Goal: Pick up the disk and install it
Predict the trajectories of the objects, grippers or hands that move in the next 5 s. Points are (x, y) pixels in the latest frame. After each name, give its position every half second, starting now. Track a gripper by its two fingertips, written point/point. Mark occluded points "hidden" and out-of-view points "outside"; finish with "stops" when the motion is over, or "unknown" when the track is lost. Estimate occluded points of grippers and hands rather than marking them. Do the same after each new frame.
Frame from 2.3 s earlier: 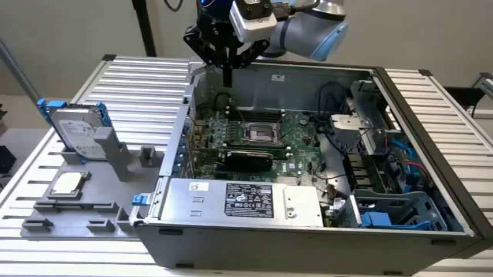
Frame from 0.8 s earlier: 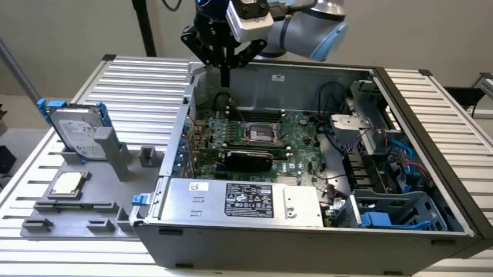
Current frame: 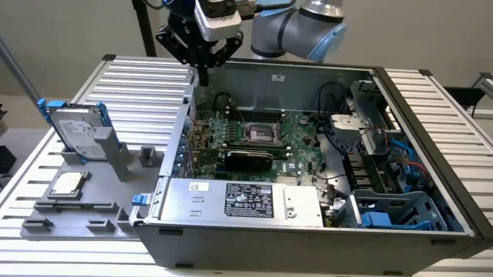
gripper: (201, 84)/(201, 84) (188, 83)/(187, 83) (174, 83)/(174, 83) (161, 83)/(161, 83) (148, 82)/(147, 82) (134, 81)/(134, 81) (121, 80)/(121, 80) (108, 79)/(107, 79) (94, 78)/(94, 78) (81, 76)/(81, 76) (69, 74)/(68, 74)

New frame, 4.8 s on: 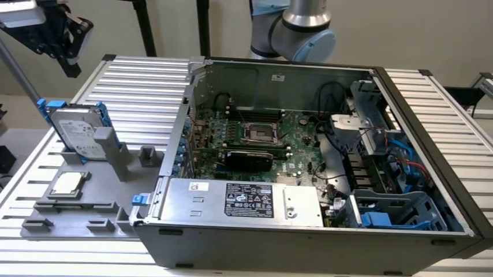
gripper: (74, 75)/(74, 75) (62, 73)/(61, 73) (51, 71)/(51, 71) (41, 70)/(41, 70) stops

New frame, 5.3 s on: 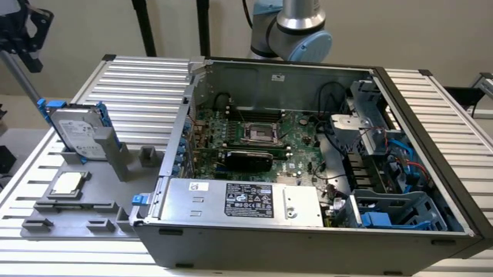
gripper: (38, 70)/(38, 70) (38, 71)/(38, 71) (38, 71)/(37, 71) (38, 72)/(38, 72) (38, 73)/(38, 73) (39, 74)/(38, 74) (39, 75)/(39, 76) (40, 77)/(39, 77) (40, 78)/(40, 78) stops

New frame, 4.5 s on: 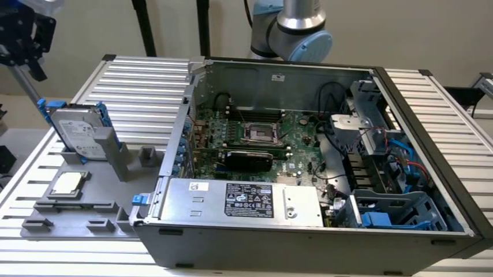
gripper: (41, 79)/(41, 79) (42, 80)/(42, 80) (43, 81)/(43, 81) (45, 82)/(44, 82) (46, 83)/(46, 84) (48, 85)/(48, 85) (48, 86)/(47, 86) (47, 87)/(47, 87) stops

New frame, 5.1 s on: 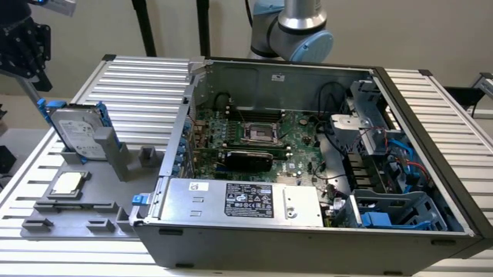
gripper: (46, 89)/(45, 90) (46, 89)/(45, 90) (48, 87)/(43, 93) (52, 82)/(39, 97) (56, 84)/(40, 101) (59, 88)/(43, 105) (61, 92)/(46, 109) (64, 96)/(49, 113) (66, 99)/(52, 117) (68, 103)/(54, 120) (69, 106)/(56, 124)

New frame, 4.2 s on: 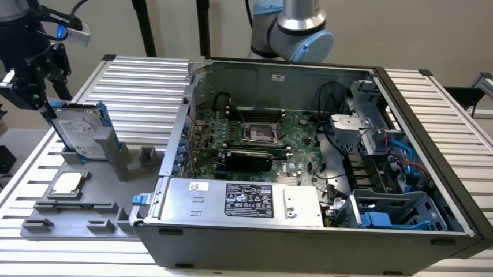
gripper: (67, 101)/(53, 118) (69, 104)/(55, 122) (70, 108)/(56, 125) (71, 110)/(58, 128) (71, 111)/(59, 128) (71, 111)/(60, 128) (70, 111)/(60, 128) (69, 114)/(62, 127) (68, 117)/(63, 126) stops

